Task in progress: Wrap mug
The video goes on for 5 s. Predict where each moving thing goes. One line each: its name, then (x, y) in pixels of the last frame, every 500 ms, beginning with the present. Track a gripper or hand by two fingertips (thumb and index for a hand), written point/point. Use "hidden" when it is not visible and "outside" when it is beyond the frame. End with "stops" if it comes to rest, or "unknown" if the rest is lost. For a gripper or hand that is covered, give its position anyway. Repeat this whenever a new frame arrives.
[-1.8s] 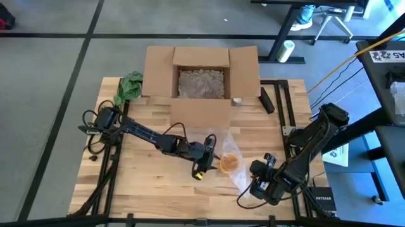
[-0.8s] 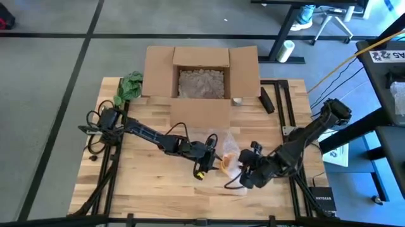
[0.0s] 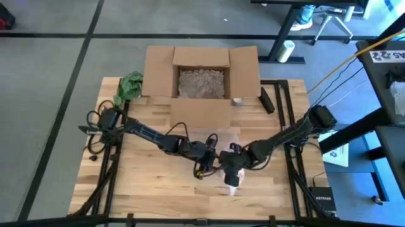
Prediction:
right gripper: (221, 165)/(221, 163) (218, 165)/(219, 162) (220, 166)/(220, 160) (225, 166)/(226, 156) (230, 167)/(232, 156) (235, 169)/(237, 157) (236, 174)/(239, 163) (232, 176)/(236, 166) (226, 169)/(228, 159) stops

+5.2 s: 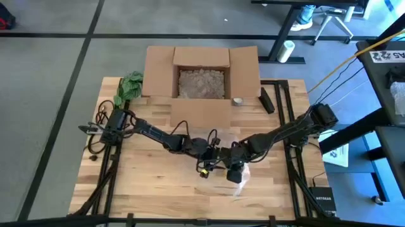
left gripper: (227, 169)/(229, 160) (227, 161)/(229, 153) (223, 163)/(226, 155) (223, 163)/(225, 156) (223, 163)/(225, 156) (223, 163)/(225, 156) (223, 164)/(225, 156) (223, 165)/(226, 158) (217, 164)/(220, 157) (208, 162)/(209, 154) (198, 159)/(199, 151)

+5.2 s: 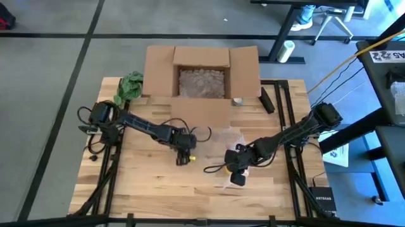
bubble wrap sheet: (222, 155) (222, 154) (222, 153) (221, 154) (220, 156) (219, 158) (219, 161) (221, 164) (223, 166) stops
open cardboard box: (202, 84) (202, 80) (205, 76) stops
left gripper: (194, 158)/(195, 150) (197, 146)/(198, 137) (196, 140)/(197, 132) (195, 149)/(197, 142) (195, 162)/(196, 155) (201, 171)/(203, 166) (210, 174)/(211, 171) (215, 175)/(216, 173) (220, 175)/(221, 173) (225, 177)/(225, 176) (228, 179)/(229, 177)

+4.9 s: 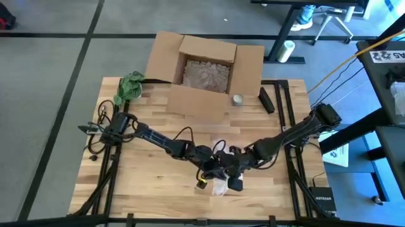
left gripper: (228, 179)/(229, 177) (228, 179)/(229, 177) (228, 179)/(229, 177) (227, 180)/(228, 178) (227, 181)/(227, 179) (225, 182)/(226, 179) (221, 185)/(225, 179) (215, 186)/(221, 177) (209, 180)/(216, 169) (207, 162)/(211, 151) (207, 150)/(210, 139)

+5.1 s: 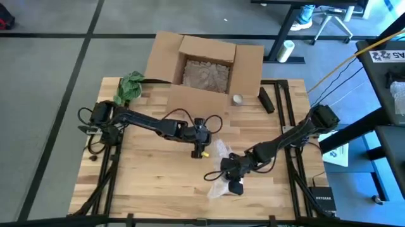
left gripper: (207, 148)/(209, 137) (210, 154)/(214, 143) (215, 159)/(217, 153) (218, 168)/(219, 166) (218, 178)/(220, 176) (216, 175)/(218, 171) (210, 162)/(213, 156) (206, 157)/(210, 150) (206, 151)/(210, 140) (209, 150)/(213, 141) (212, 150)/(215, 143)
human hand: outside outside outside outside (6, 59)/(9, 54) (9, 131)/(14, 129) (10, 195)/(17, 195) outside outside outside outside

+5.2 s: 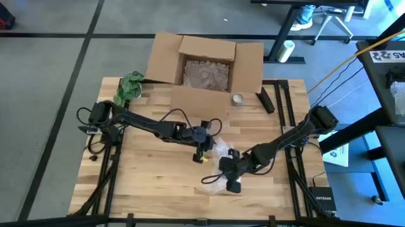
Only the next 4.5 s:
bubble wrap sheet: (222, 167) (223, 170) (223, 170) (223, 173) (224, 177) stops
left gripper: (213, 150)/(216, 143) (216, 160)/(217, 156) (218, 166)/(219, 163) (218, 173)/(219, 170) (218, 179)/(219, 177) (220, 184)/(221, 183) (223, 185)/(225, 183) (221, 187)/(224, 185) (215, 196)/(220, 193) (206, 201)/(211, 199)
right gripper: (221, 172)/(222, 168) (221, 172)/(222, 168) (221, 172)/(222, 166) (223, 170)/(224, 163) (225, 169)/(226, 159) (226, 170)/(227, 159) (223, 175)/(224, 163) (220, 178)/(221, 167) (218, 178)/(218, 168) (214, 177)/(214, 171)

